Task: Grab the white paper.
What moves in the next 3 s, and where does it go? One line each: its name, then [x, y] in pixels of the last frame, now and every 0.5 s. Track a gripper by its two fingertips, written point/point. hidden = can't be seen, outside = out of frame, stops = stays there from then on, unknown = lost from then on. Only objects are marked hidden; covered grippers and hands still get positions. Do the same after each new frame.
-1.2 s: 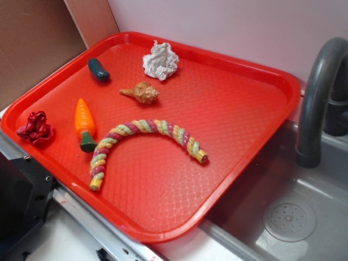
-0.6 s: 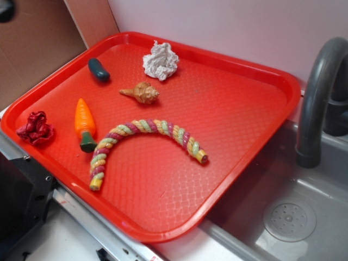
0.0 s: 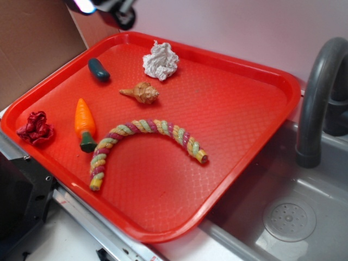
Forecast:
crumpled white paper: [161, 61] [161, 61] [161, 61] [161, 63] [153, 63] [130, 40] [103, 22]
robot's right gripper: [93, 11]/[124, 20] [127, 29]/[158, 40] [136, 42]/[166, 53] [149, 58]/[175, 67] [149, 61]/[163, 65] [132, 32]/[141, 36] [113, 11]/[121, 16]

